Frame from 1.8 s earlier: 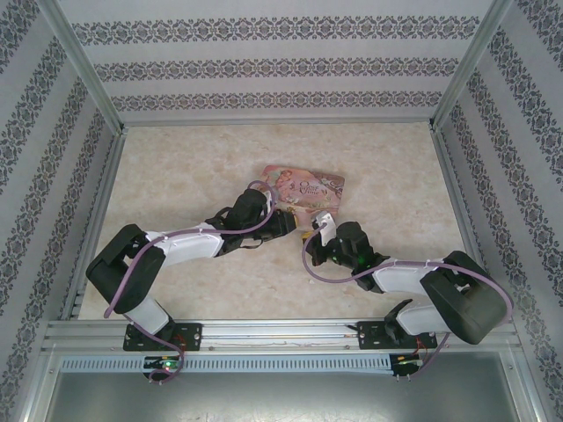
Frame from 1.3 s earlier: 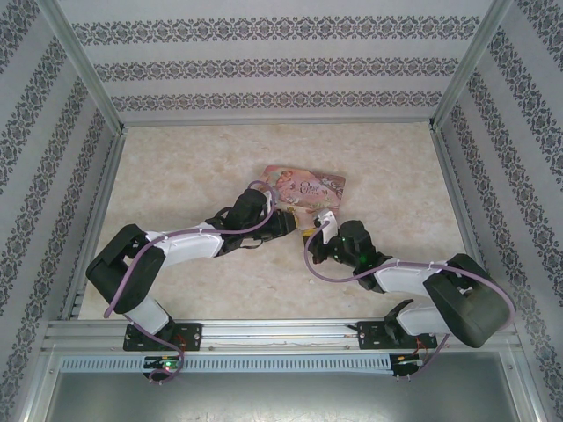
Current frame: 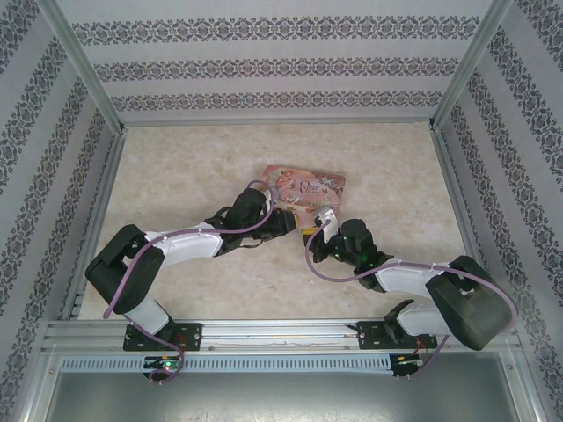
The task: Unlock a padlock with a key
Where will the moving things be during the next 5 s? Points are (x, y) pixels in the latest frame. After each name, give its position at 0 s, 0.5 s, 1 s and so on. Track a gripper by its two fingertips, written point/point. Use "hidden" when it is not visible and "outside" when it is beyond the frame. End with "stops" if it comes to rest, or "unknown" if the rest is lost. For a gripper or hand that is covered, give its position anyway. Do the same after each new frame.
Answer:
pink illustrated box: (301, 194) (298, 193) (292, 192) (285, 191) (274, 190) (272, 192) stops
robot's left gripper: (295, 224)/(298, 222) (294, 221)/(297, 220) (291, 218)/(295, 216) (291, 216)/(293, 215) (285, 224)/(288, 223) (264, 224)/(272, 220) (248, 236)/(256, 228) (255, 236)/(260, 226) (261, 230)/(264, 220) (268, 228)/(270, 218) (270, 227)/(271, 220)
robot's right gripper: (302, 232)/(302, 232) (299, 227)/(299, 227) (294, 223)/(294, 223) (290, 212)/(290, 212) (285, 221)/(285, 221) (282, 231)/(282, 231) (280, 232)/(280, 232) (278, 232)/(278, 232) stops

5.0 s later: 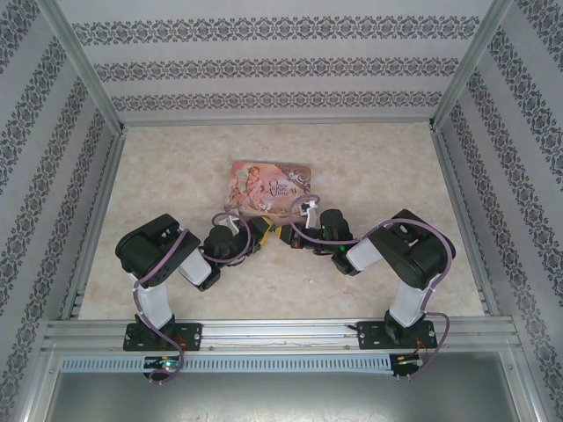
robot's right gripper: (276, 230)/(276, 230) (276, 230)/(276, 230) (276, 227)/(281, 227) (289, 229)/(300, 220) (288, 249)/(296, 228) (287, 251)/(290, 232) (276, 244)/(279, 228) (272, 237)/(274, 228) (272, 234)/(274, 227) (273, 229)/(273, 228) (272, 228)/(272, 228)

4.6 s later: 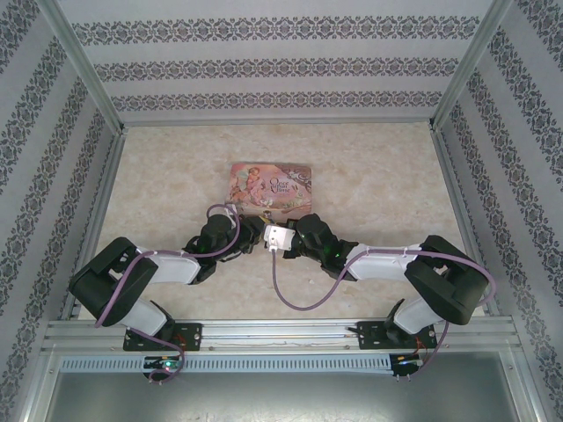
small blue padlock: (269, 222) (267, 220) (267, 220) (270, 224) (273, 227) (275, 231) (284, 230) (290, 229) (289, 230) (284, 232) (277, 233)
robot's left gripper: (269, 222)/(269, 221) (268, 221)/(269, 219) (268, 220)/(268, 219) (267, 225)/(268, 222) (258, 223)/(261, 217) (228, 207)/(236, 201) (220, 209)/(229, 203) (211, 209)/(226, 201) (208, 211)/(223, 202) stops
robot's right gripper: (273, 229)/(273, 229) (272, 227)/(272, 227) (272, 227)/(272, 227) (270, 231)/(270, 231) (274, 235)/(274, 235) (280, 237)/(280, 237) (290, 234)/(290, 234) (296, 231)/(296, 231) (295, 236)/(295, 236) (293, 238)/(294, 239) (293, 230)/(301, 233)

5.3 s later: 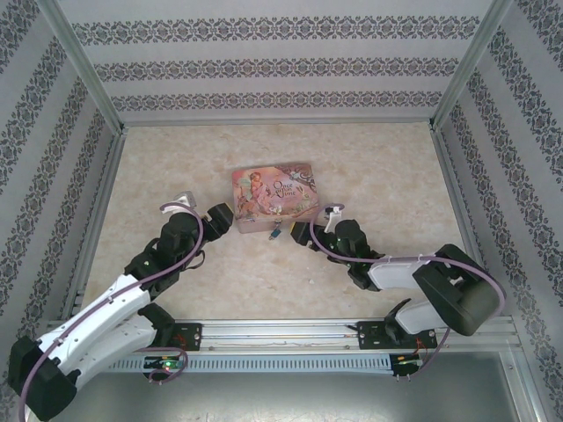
small silver key: (271, 238) (271, 238) (271, 238) (271, 238) (270, 238) hidden hidden hidden hidden (281, 239) (283, 240)
robot's left gripper: (207, 215)/(226, 205) (204, 219)/(224, 205) (216, 219)/(234, 205) (227, 213)/(243, 200) (233, 217)/(248, 205) (238, 216)/(248, 207) (241, 216)/(251, 208) stops
robot's right gripper: (292, 224)/(305, 227) (285, 226)/(304, 227) (278, 224)/(296, 224) (274, 227)/(290, 227) (270, 226)/(286, 226) (269, 227)/(282, 227) (269, 225)/(281, 224) (273, 224)/(282, 224) (278, 224)/(283, 224) (281, 224)/(283, 224) (284, 223)/(284, 223)

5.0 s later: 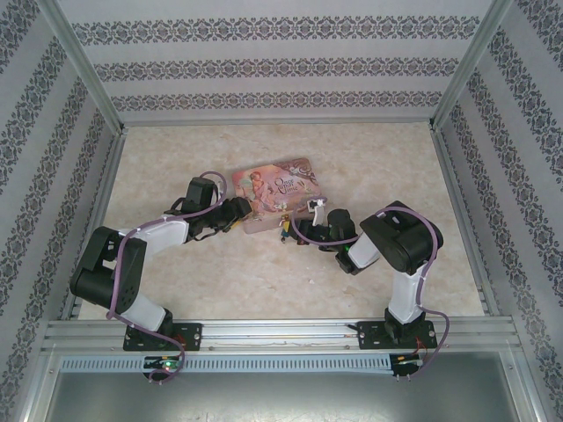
pink illustrated box: (278, 196) (276, 196) (273, 197) (270, 198) (268, 199) (266, 199) stops
small blue padlock: (284, 232) (286, 232) (287, 231) (288, 230) (290, 227) (292, 222) (294, 218) (302, 215) (309, 241) (314, 262) (318, 282)
small silver key: (283, 240) (284, 241) (285, 239) (286, 237) (287, 234) (289, 229) (291, 224) (300, 224) (309, 251) (314, 273) (318, 293)
robot's left gripper: (243, 217)/(253, 209) (244, 220)/(254, 212) (245, 224)/(255, 216) (245, 228)/(254, 220) (245, 230)/(254, 222) (244, 231)/(253, 223) (243, 233)/(253, 224) (227, 225)/(242, 215) (195, 219)/(219, 208) (189, 222)/(214, 211) (188, 222)/(213, 211)
robot's right gripper: (284, 223)/(284, 223) (287, 223)/(287, 223) (290, 223)/(290, 223) (291, 221)/(291, 221) (291, 219)/(291, 219) (292, 215)/(292, 215) (296, 210)/(296, 210) (307, 205)/(307, 205) (309, 232)/(309, 232) (311, 270)/(311, 270) (316, 282)/(316, 282)

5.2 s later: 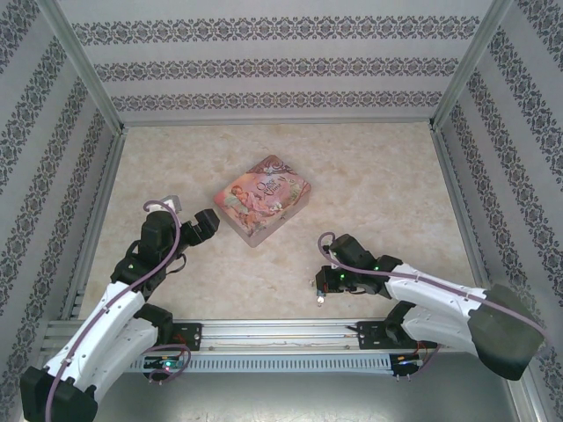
robot's left gripper: (188, 224)/(212, 212) (190, 228)/(214, 217) (189, 227)/(214, 216) (187, 222)/(213, 212) (173, 213)/(201, 204) (150, 208)/(183, 198) (139, 207)/(173, 199) (137, 210)/(170, 201) (144, 209)/(177, 202) (156, 207)/(187, 202) (162, 204)/(192, 201)
robot's right gripper: (317, 284)/(317, 284) (312, 281)/(312, 281) (311, 280)/(314, 280) (313, 271)/(321, 271) (326, 240)/(339, 240) (348, 216)/(377, 217) (367, 201)/(399, 204) (367, 192)/(397, 194) (363, 195)/(393, 195) (365, 188)/(395, 188) (365, 188)/(395, 188)

